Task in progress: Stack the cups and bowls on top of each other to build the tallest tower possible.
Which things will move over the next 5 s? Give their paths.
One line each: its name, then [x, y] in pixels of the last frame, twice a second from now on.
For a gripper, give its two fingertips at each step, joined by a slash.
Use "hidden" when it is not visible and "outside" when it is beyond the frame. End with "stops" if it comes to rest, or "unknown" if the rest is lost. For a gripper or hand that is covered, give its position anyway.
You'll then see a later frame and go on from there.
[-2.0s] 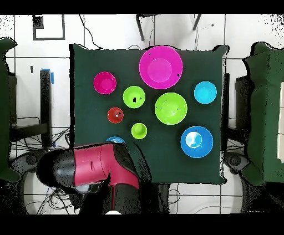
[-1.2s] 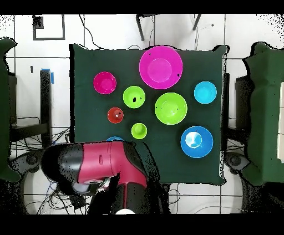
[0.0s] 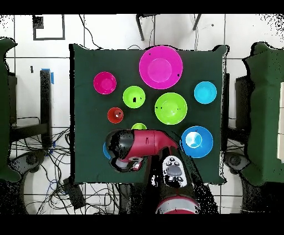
gripper: [127, 166]/[135, 169] [132, 172]/[140, 174] [134, 167]/[142, 169] [134, 156]/[142, 157] [133, 153]/[141, 154] [134, 151]/[143, 152] [132, 151]/[141, 153] [131, 144]/[140, 145] [135, 139]/[144, 140] [140, 138]/[148, 139] [141, 140]/[150, 141]

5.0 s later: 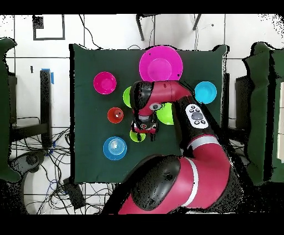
gripper: [141, 140]/[150, 141] [143, 137]/[152, 138] [145, 130]/[154, 131] [146, 120]/[155, 120] [148, 114]/[157, 114] [150, 113]/[158, 113] [155, 113]/[163, 113] [155, 111]/[164, 111] [155, 108]/[163, 108] [153, 106]/[161, 105] [151, 107]/[159, 107]

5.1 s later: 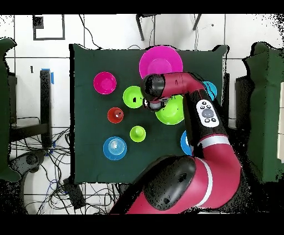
gripper: [151, 108]/[159, 108] [150, 110]/[158, 110] [152, 110]/[160, 110] [152, 110]/[159, 110] [154, 109]/[158, 109] [157, 108]/[158, 108] [157, 108]/[158, 108] [157, 108]/[158, 108] [157, 110]/[158, 110] stops

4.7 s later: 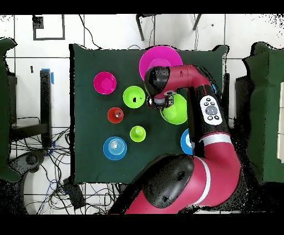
large green bowl: [176, 109] [176, 108] [177, 108] [179, 106] [176, 101] [163, 101] [157, 100] [159, 100] [162, 97] [162, 92] [161, 83]
gripper: [160, 110]/[160, 110] [159, 110]/[159, 110] [160, 110]/[160, 110] [162, 108]/[162, 108] [159, 104]/[159, 104] [146, 105]/[146, 105] [139, 104]/[139, 104] [140, 105]/[140, 105] [144, 102]/[144, 102] [147, 98]/[147, 98] [144, 88]/[144, 88]

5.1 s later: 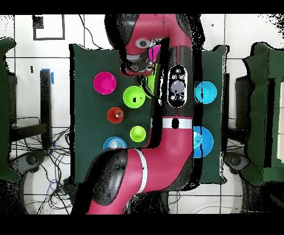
large green bowl: [160, 81] [156, 74] [153, 70] [153, 69] [155, 69] [155, 68] [152, 64] [150, 58] [151, 53] [152, 50] [153, 49]
gripper: [143, 85]/[143, 85] [138, 77]/[138, 77] [134, 72]/[134, 72] [133, 69]/[133, 69] [135, 69]/[135, 69] [135, 69]/[135, 69] [132, 67]/[132, 67] [129, 57]/[129, 57] [131, 49]/[131, 49] [134, 51]/[134, 51] [134, 53]/[134, 53]

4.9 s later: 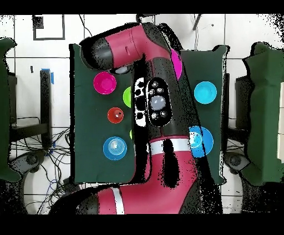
large green bowl: [153, 49] [151, 49] [148, 50] [146, 51] [151, 52] [159, 56] [165, 63] [167, 67] [166, 66] [165, 65] [163, 67]
gripper: [133, 53]/[133, 53] [136, 56]/[136, 56] [136, 58]/[136, 58] [135, 62]/[135, 62] [141, 63]/[141, 63] [149, 67]/[149, 67] [156, 74]/[156, 74] [157, 78]/[157, 78] [157, 77]/[157, 77] [156, 75]/[156, 75] [154, 78]/[154, 78]

